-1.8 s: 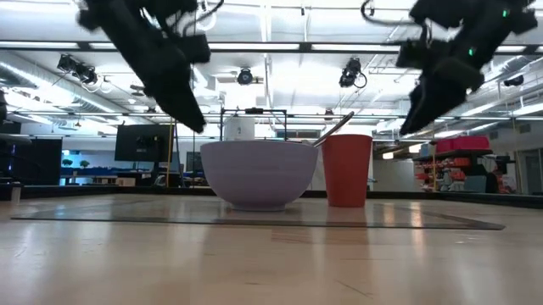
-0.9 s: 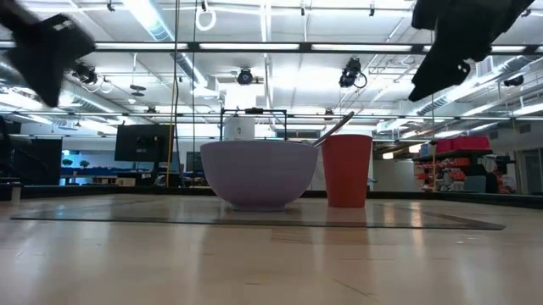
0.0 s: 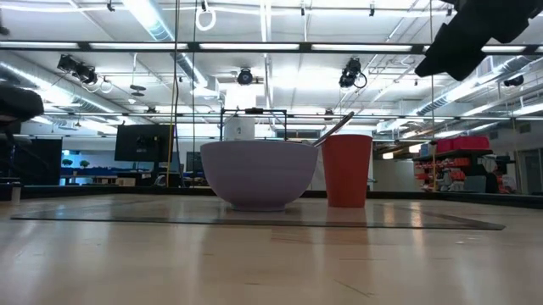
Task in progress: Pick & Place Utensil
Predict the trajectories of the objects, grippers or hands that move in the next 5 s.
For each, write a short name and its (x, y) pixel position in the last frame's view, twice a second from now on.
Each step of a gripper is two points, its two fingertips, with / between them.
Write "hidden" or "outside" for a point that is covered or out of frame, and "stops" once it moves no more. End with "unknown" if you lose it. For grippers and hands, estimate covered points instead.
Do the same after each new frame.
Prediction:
pink straw: hidden (21, 161) (133, 34) (269, 12) (335, 38) (341, 73) (340, 105) (331, 121) (335, 134) (345, 139) (346, 142)
robot's left gripper: outside outside outside outside (335, 4)/(335, 4) (342, 49)/(343, 48) (344, 80)/(349, 75) (323, 84)/(336, 70) (268, 89)/(276, 81) (236, 90)/(240, 79) (194, 69)/(193, 57)
robot's right gripper: (428, 57)/(418, 73) (431, 59)/(422, 71) (447, 46)/(434, 62) outside/(530, 126) outside/(541, 115) outside/(533, 112) outside/(532, 103) outside/(521, 100) (463, 68)/(450, 87) (373, 50)/(364, 66) (329, 12)/(327, 22)

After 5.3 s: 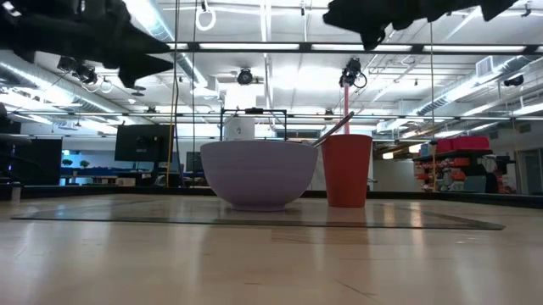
robot's left gripper: (175, 64)/(171, 48) (145, 44)/(140, 33) (144, 39)/(138, 29) (145, 40)/(141, 31) (146, 38)/(141, 29) (144, 32)/(138, 24) (142, 52)/(141, 51) (145, 69)/(144, 68) stops
robot's right gripper: (327, 9)/(322, 19) outside/(345, 2) outside (428, 1)/(428, 1) (430, 48)/(429, 49) (430, 53)/(428, 54) stops

